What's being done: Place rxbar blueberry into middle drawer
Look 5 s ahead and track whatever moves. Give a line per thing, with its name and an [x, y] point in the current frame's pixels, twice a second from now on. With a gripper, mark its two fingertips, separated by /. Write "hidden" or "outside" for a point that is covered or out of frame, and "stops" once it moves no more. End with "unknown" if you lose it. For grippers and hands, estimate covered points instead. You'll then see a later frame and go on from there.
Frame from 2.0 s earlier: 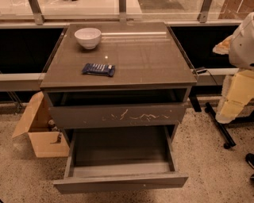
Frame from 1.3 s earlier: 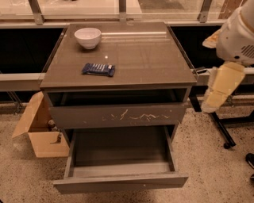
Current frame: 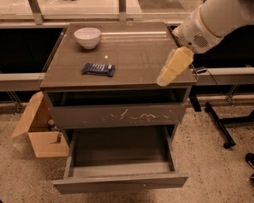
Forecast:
dark blue snack bar: [98, 70] [98, 70] [98, 70] [98, 70] [98, 70] [98, 70] [98, 70] [98, 70] [98, 70] [100, 64] [99, 56]
gripper with yellow fingers: [161, 84]/[162, 77] [136, 71]/[138, 65] [115, 65]/[118, 59] [113, 67]/[116, 60] [106, 71]/[109, 64] [99, 75]/[102, 67] [92, 79]/[96, 69] [90, 78]/[95, 67] [88, 75]/[94, 65] [90, 66]/[95, 56] [90, 56]/[95, 46]

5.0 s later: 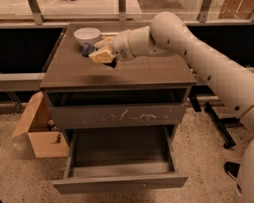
dark blue snack bar: [99, 56] [95, 62] [86, 80] [85, 110] [87, 121] [97, 139] [109, 151] [112, 151] [120, 151] [127, 151] [130, 150]
gripper with yellow fingers: [90, 56]/[95, 46] [85, 63]/[90, 52] [74, 83]/[80, 70] [73, 112]/[79, 99] [75, 123]/[81, 110] [88, 141]/[92, 129] [99, 153]/[104, 142] [102, 153]/[106, 141] [111, 153]/[115, 142] [119, 153]/[123, 142] [123, 151]/[126, 141]

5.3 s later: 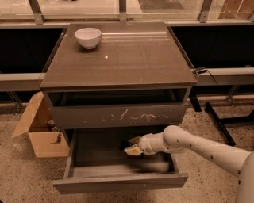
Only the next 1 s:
gripper with yellow fingers: [125, 150]/[129, 141] [127, 151]/[131, 140] [127, 156]/[135, 138]

